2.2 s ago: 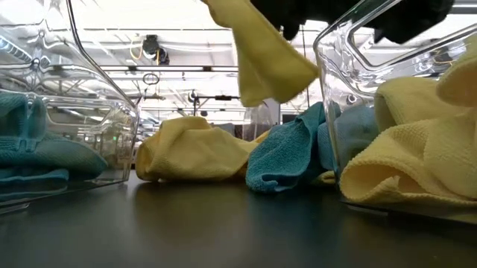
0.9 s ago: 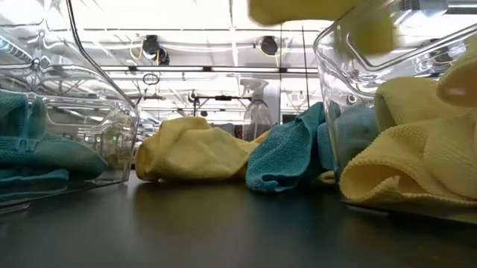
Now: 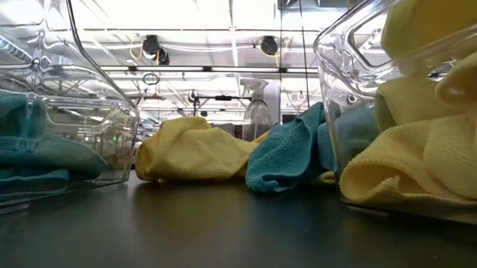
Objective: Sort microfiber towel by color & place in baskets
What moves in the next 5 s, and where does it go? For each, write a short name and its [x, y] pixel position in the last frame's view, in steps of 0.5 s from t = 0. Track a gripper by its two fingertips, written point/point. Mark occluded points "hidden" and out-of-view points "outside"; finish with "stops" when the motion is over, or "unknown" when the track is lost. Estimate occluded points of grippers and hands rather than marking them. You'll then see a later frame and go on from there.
yellow microfiber towel: [432, 28] [421, 52] [414, 86] [417, 64] [417, 60] [417, 59] [415, 60] stops
teal microfiber towel: [289, 150] [289, 150] [289, 150] [289, 150] [289, 150] [289, 150] [289, 150] [290, 150] [292, 149] [291, 144] [276, 63]
light blue microfiber towel: [324, 145] [324, 145] [324, 145] [324, 145] [324, 145] [324, 145] [324, 145] [324, 145] [324, 145] [324, 145] [309, 147]
clear plastic basket: [406, 112] [406, 112] [408, 114] [417, 112] [419, 112] [418, 112] [415, 112] stops
robot's left gripper: outside outside outside outside outside [264, 2]/outside [290, 52]/[281, 43] [306, 112]/[301, 114] [319, 108]/[318, 110] [305, 96]/[305, 96] outside
robot's right gripper: outside outside outside outside/[449, 75] outside outside outside outside outside outside outside

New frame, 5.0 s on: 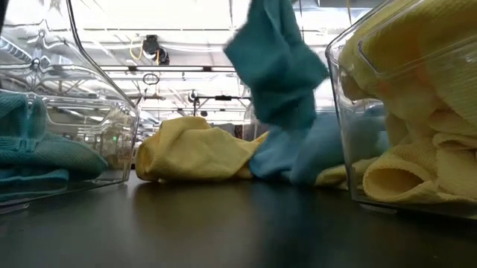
teal microfiber towel: [276, 63] [195, 38] [146, 33] [102, 39] [74, 46] [83, 60] [62, 64] [48, 70] [57, 87] [59, 113] [58, 130]
robot's left gripper: outside outside outside outside outside outside outside outside outside [77, 72]/[76, 71] [84, 125]/[68, 121]

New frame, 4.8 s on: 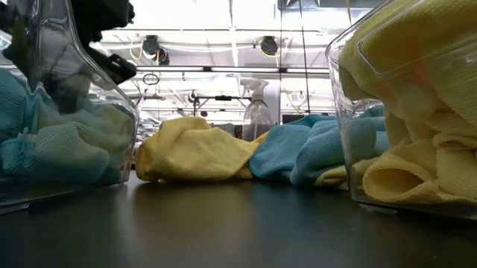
light blue microfiber towel: [306, 150] [306, 150] [306, 150] [306, 150] [306, 150] [306, 150] [306, 150] [306, 150] [312, 128] [299, 79] [293, 44]
darker blue microfiber towel: [324, 132] [324, 132] [324, 132] [324, 132] [324, 132] [324, 132] [324, 132] [324, 132] hidden [313, 125] [313, 125]
robot's left gripper: [73, 114]/[70, 113] [91, 144]/[52, 138] [109, 57]/[59, 24] [166, 34]/[140, 21] [205, 47]/[192, 40] [261, 75]/[259, 70] [274, 125]/[281, 117] [280, 137]/[282, 134] [300, 88]/[300, 88] outside outside
robot's right gripper: outside outside outside [439, 11]/[402, 19] [427, 44]/[397, 40] [428, 43]/[401, 41] [433, 38]/[404, 39] [436, 34]/[406, 37] [435, 31]/[405, 35] [406, 35]/[389, 33] [349, 26]/[348, 24]

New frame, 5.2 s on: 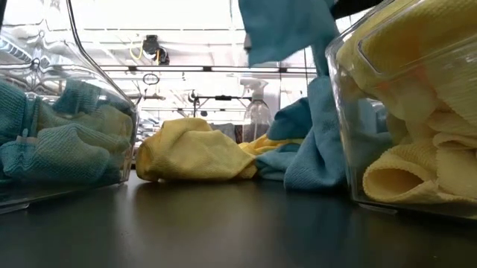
light blue microfiber towel: [292, 33] [283, 36] [267, 50] [229, 78] [238, 78] [250, 82] [262, 88] [235, 59] [163, 34] [41, 31] [8, 18]
robot's left gripper: outside outside outside outside outside outside [262, 5]/outside [231, 4]/[231, 3] outside outside outside
robot's right gripper: [327, 23]/[331, 20] [269, 9]/[277, 11] outside outside outside outside outside outside outside outside outside

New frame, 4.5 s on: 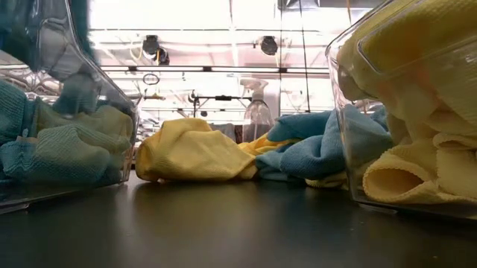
teal microfiber towel: [60, 128] [60, 128] [60, 128] [60, 133] [63, 145] [63, 147] [63, 147] [63, 147] [64, 150] stops
light blue microfiber towel: [41, 31] [8, 18] [6, 66] [32, 77] [42, 102] [43, 102] [44, 102] [45, 104] [45, 120] [45, 129] [47, 124]
robot's left gripper: outside outside outside [31, 67]/[30, 67] [28, 121]/[23, 119] [20, 126]/outside [65, 66]/outside [90, 62]/[51, 41] [55, 100]/[53, 99] [52, 143]/[45, 142] [69, 76]/[48, 67]
robot's right gripper: outside outside outside outside outside outside outside outside outside/[298, 2] outside outside

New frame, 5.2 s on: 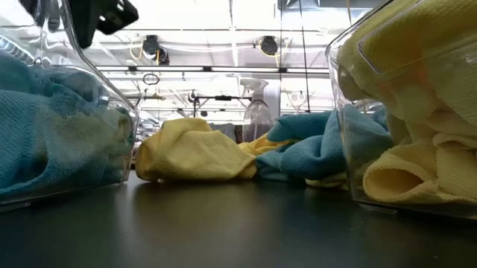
darker blue microfiber towel: [317, 130] [317, 130] [317, 130] [317, 130] [317, 130] [315, 124] [312, 117] [297, 67] [278, 52] [259, 46] [252, 46]
robot's left gripper: [85, 47]/[52, 28] [124, 2]/outside outside [195, 12]/[180, 1] [204, 9]/outside [204, 9]/outside [205, 11]/outside [220, 12]/[210, 1] outside outside outside
robot's right gripper: outside outside [309, 3]/[303, 2] [344, 39]/[334, 40] [346, 91]/[335, 91] [333, 129]/[326, 127] [320, 121]/[320, 120] outside outside outside outside

